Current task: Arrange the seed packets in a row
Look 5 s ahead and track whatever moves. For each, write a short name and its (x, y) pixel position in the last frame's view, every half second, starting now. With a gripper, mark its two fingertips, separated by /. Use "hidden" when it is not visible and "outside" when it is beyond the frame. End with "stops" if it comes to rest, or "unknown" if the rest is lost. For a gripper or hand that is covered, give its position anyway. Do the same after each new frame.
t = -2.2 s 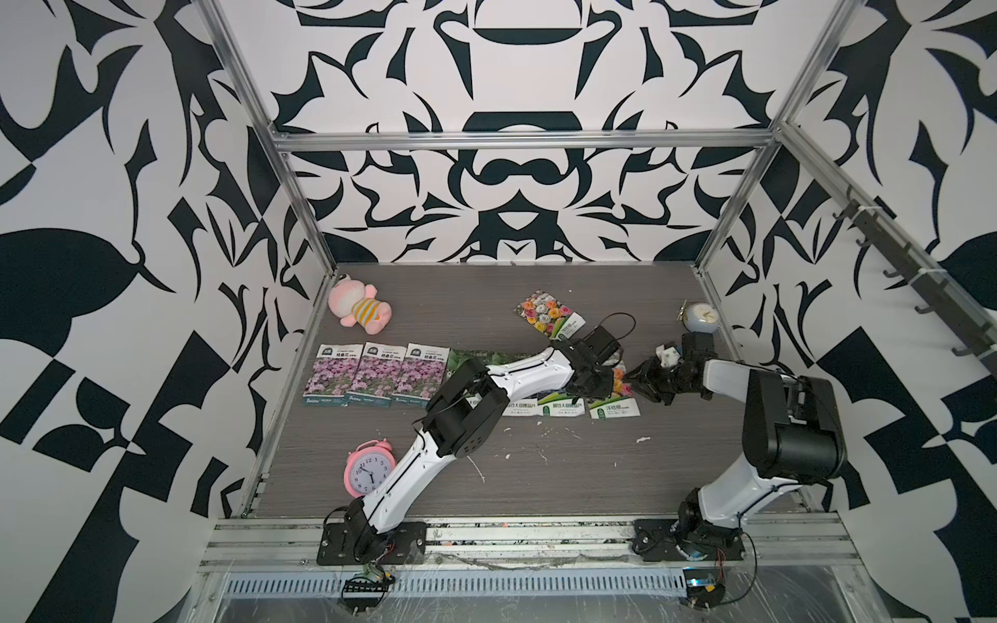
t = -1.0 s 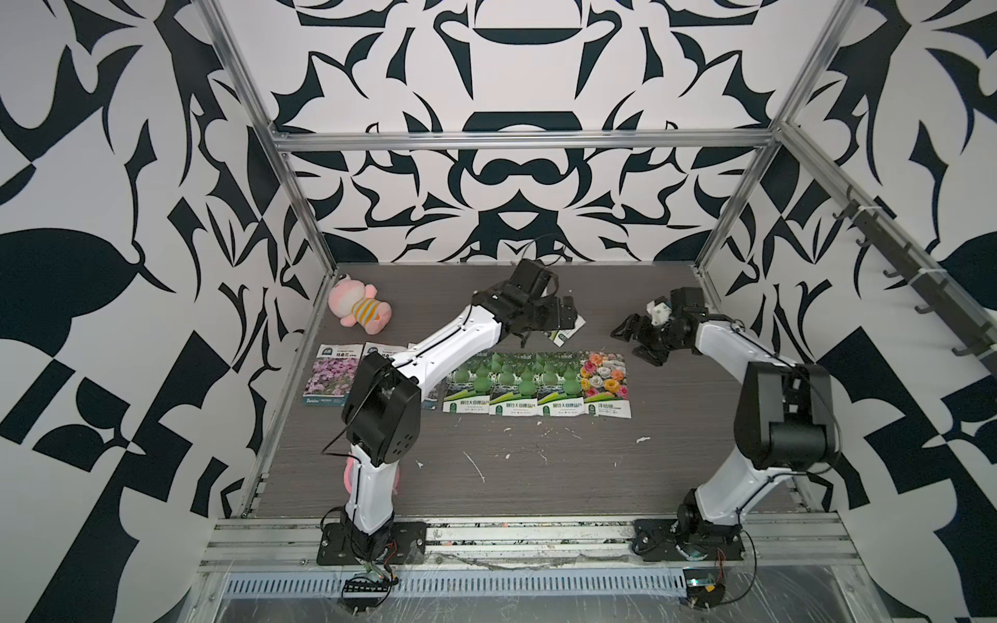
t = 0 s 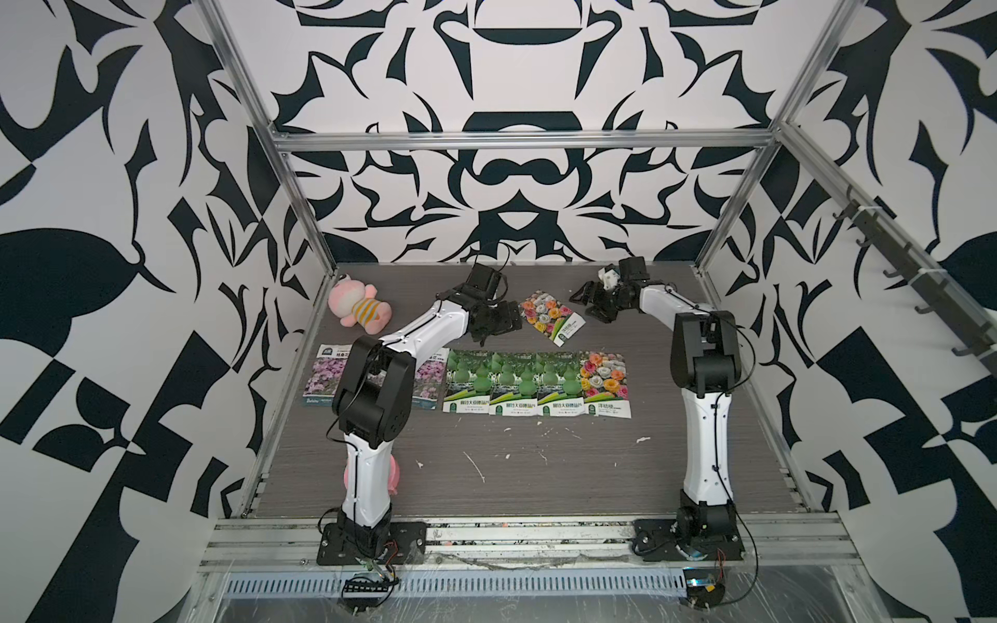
orange and pink flower seed packet: (550, 316) (550, 318) (550, 319) (550, 318) (548, 315) (548, 315) (554, 302) (562, 295) (570, 297) (575, 319) (603, 361)
left gripper: (520, 313)/(513, 330) (531, 323)/(519, 341) (541, 329)/(526, 350) (546, 325)/(531, 345) (544, 321)/(530, 339) (543, 320)/(532, 336) (537, 302)/(529, 315) (542, 291)/(536, 303) (556, 294)/(551, 304) (561, 311)/(556, 319) (594, 348)/(589, 356)
right gripper: (570, 297)/(587, 313) (568, 304)/(586, 318) (568, 310)/(584, 323) (570, 315)/(584, 327) (569, 317)/(580, 328) (567, 318)/(576, 326) (573, 305)/(580, 313) (580, 298)/(588, 308) (587, 302)/(594, 311) (613, 304)/(627, 320) (658, 297)/(674, 321)

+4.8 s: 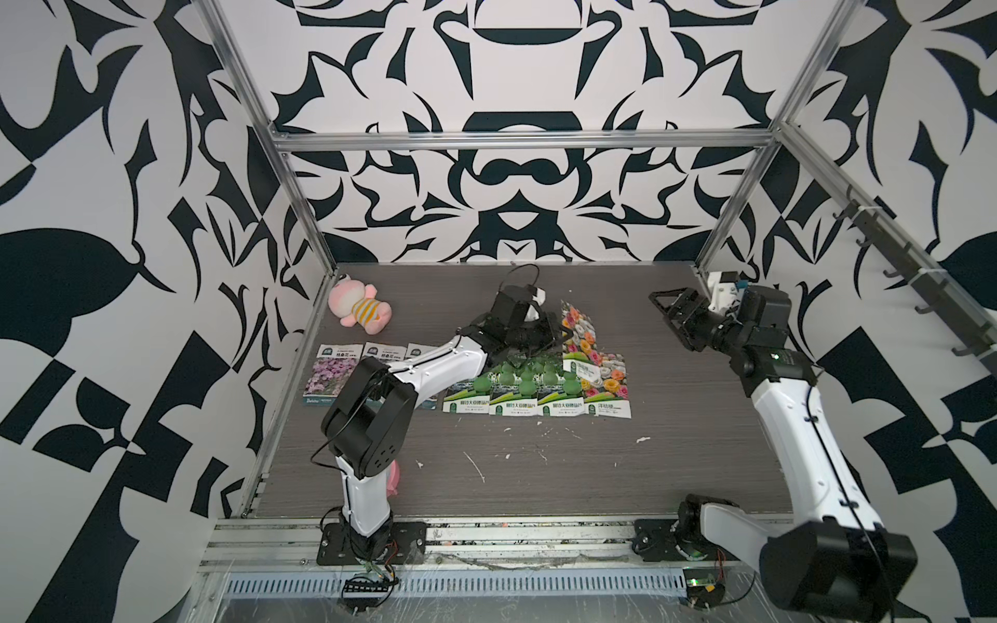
orange and pink flower seed packet: (580, 344) (639, 386) (649, 383) stops
left gripper: (569, 330)/(564, 338) (632, 374)/(628, 383) (641, 372)/(636, 381) (644, 371)/(639, 381) (641, 374)/(634, 386) (638, 374)/(629, 389) (627, 357)/(617, 373) (557, 332)/(547, 350) (480, 326)/(469, 345) (456, 330)/(446, 348) (454, 329)/(443, 348)
right gripper: (650, 294)/(668, 319) (671, 301)/(682, 322) (671, 305)/(682, 326) (671, 307)/(682, 329) (668, 309)/(680, 331) (666, 311)/(678, 333) (665, 311)/(678, 333) (662, 326)/(672, 345) (656, 357)/(671, 377) (652, 371)/(673, 391) (655, 366)/(676, 384)

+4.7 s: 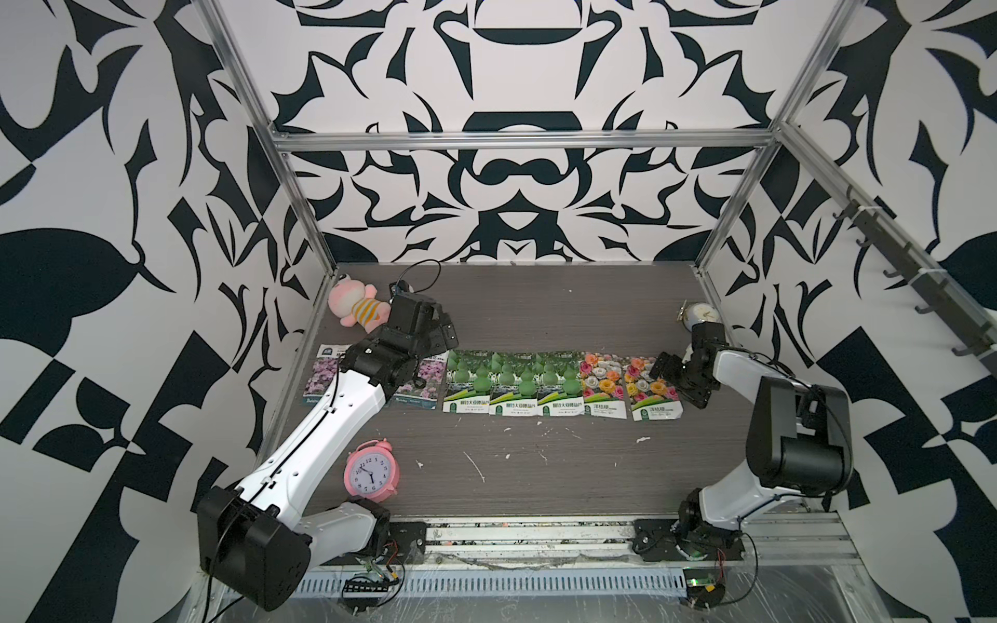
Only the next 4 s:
left gripper: (456, 330)/(446, 349) (453, 329)/(442, 348) (449, 328)/(438, 346) (431, 319)/(404, 325) (398, 342)/(342, 349) (388, 365)/(323, 377) (392, 363)/(331, 373) (393, 356)/(335, 364) (394, 350)/(338, 357)
right gripper: (651, 371)/(673, 389) (657, 362)/(678, 380) (663, 354)/(683, 370) (675, 310)/(682, 331) (668, 324)/(687, 335) (650, 356)/(687, 356) (639, 360)/(681, 358) (633, 360)/(676, 357) (628, 360)/(671, 357)

